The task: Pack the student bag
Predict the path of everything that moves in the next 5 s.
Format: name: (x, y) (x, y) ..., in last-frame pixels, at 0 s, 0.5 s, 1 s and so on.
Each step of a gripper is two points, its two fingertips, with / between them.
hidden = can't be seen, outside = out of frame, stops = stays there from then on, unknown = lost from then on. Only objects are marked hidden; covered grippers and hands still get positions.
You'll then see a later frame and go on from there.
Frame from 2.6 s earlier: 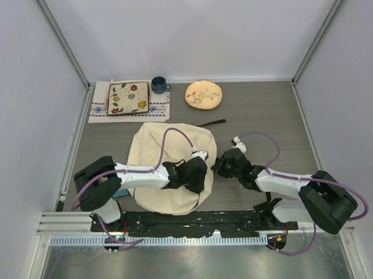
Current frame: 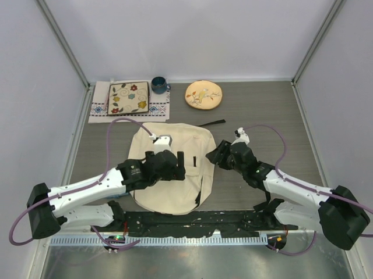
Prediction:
robot's left gripper: (163, 169)/(184, 170) (179, 155)/(200, 159) (190, 158)/(203, 161) (191, 159)/(197, 161) (193, 161)/(193, 161) (192, 160)/(192, 160) (187, 158)/(196, 160) (189, 158)/(201, 161) (191, 162)/(193, 162) (188, 161)/(188, 161) (172, 160)/(172, 160)
robot's right gripper: (207, 155)/(215, 158) (208, 160)/(218, 164) (212, 165)/(221, 169) (212, 165)/(221, 169) (211, 166)/(220, 170) (207, 164)/(213, 167) (210, 165)/(211, 165) stops

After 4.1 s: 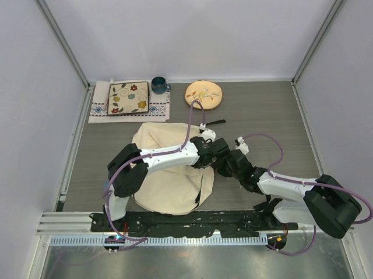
cream canvas backpack: (171, 168) (171, 168) (171, 168) (172, 167) (179, 165) (188, 164) (195, 163) stops
robot's left gripper: (191, 162)/(191, 162) (186, 160)/(186, 160) (166, 159)/(166, 159) (145, 155)/(145, 155) (142, 157)/(159, 156) (142, 157)/(163, 155) (130, 159)/(150, 153) (109, 169)/(124, 153) (109, 186)/(119, 167) (111, 192)/(118, 172) (112, 192)/(121, 174)
robot's right gripper: (212, 165)/(213, 165) (212, 165)/(212, 165) (212, 165)/(212, 165) (214, 161)/(214, 161) (227, 156)/(227, 157) (231, 147)/(242, 152) (226, 143)/(238, 149) (210, 148)/(222, 151) (204, 154)/(216, 156) stops

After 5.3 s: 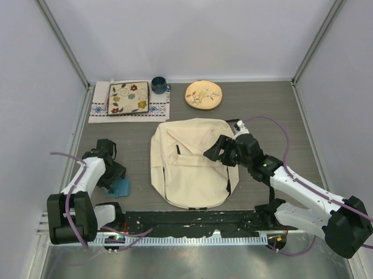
small blue wallet: (118, 188) (129, 173) (136, 164) (138, 162) (138, 161) (141, 160) (143, 159) (142, 160) (134, 157) (141, 152) (155, 153)
robot's left gripper: (113, 191)/(122, 178) (125, 173)/(134, 163) (131, 161)/(138, 152) (122, 167)/(135, 153) (123, 164)/(135, 153) (129, 164)/(132, 160) (131, 160)/(131, 160) (129, 159)/(129, 159) (122, 153)/(122, 153) (129, 147)/(129, 147) (145, 142)/(145, 142)
robot's right gripper: (205, 154)/(217, 158) (197, 159)/(209, 161) (183, 166)/(194, 166) (175, 166)/(187, 165) (177, 167)/(189, 166) (178, 167)/(190, 167) (179, 167)/(191, 168) (179, 167)/(192, 168) (179, 168)/(191, 168) (179, 167)/(191, 167) (179, 163)/(189, 161)

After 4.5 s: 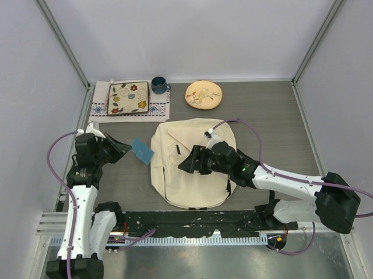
small blue wallet: (142, 151) (156, 154) (167, 158) (174, 166) (180, 166) (184, 163) (184, 161) (185, 159) (185, 157) (186, 158) (191, 158)
robot's left gripper: (130, 146)/(130, 146) (145, 143)/(145, 143) (158, 152)/(158, 152) (165, 156)/(165, 156) (165, 153)/(168, 154) (167, 155)/(172, 152) (176, 154)/(179, 154) (179, 153)/(180, 153) stops
robot's right gripper: (179, 167)/(191, 167) (179, 163)/(189, 161) (177, 163)/(187, 159) (175, 164)/(180, 160) (177, 165)/(178, 164) (186, 159)/(187, 158) (188, 155)/(189, 155) (188, 155)/(189, 154) (187, 155)/(192, 155) (187, 160)/(192, 159) (188, 161)/(189, 161)

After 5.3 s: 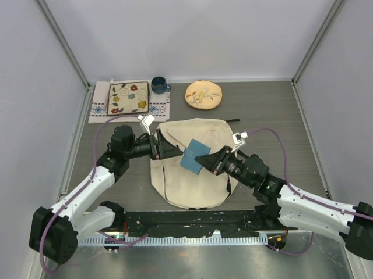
cream canvas backpack: (195, 163) (195, 163) (195, 163) (195, 163) (195, 163) (194, 163) (192, 164) (185, 165) (182, 166) stops
small blue wallet: (195, 156) (224, 153) (222, 157) (219, 155) (217, 152) (212, 151) (210, 154) (209, 155) (212, 155) (220, 151) (221, 153)
robot's left gripper: (176, 153)/(182, 152) (168, 149)/(181, 146) (169, 153)/(184, 151) (169, 151)/(181, 149) (177, 151)/(181, 150) (178, 151)/(178, 151) (173, 153)/(173, 153) (163, 156)/(163, 156) (147, 158)/(162, 155) (151, 141)/(168, 143) (163, 145)/(177, 153)
robot's right gripper: (196, 158)/(197, 158) (224, 155)/(225, 155) (221, 158)/(223, 159) (218, 154)/(220, 155) (216, 154)/(218, 154) (212, 150)/(214, 151) (211, 155)/(212, 157) (210, 156)/(211, 158) (212, 156)/(214, 157) (220, 152)/(222, 153) (221, 155)/(223, 156)

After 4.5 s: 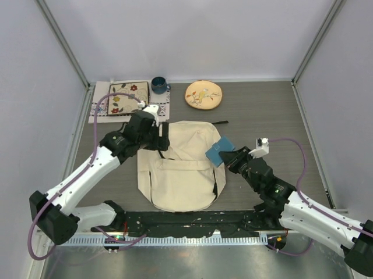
small blue wallet: (220, 151) (221, 153) (223, 156) (223, 157) stops
robot's left gripper: (153, 141)/(169, 143) (163, 145)/(177, 154) (167, 149)/(179, 160) (167, 154)/(180, 166) (170, 156)/(179, 164) (173, 157)/(175, 159) (175, 157)/(175, 157) (174, 160)/(179, 165) (173, 157)/(182, 165) (179, 158)/(181, 160) (181, 158)/(181, 158)

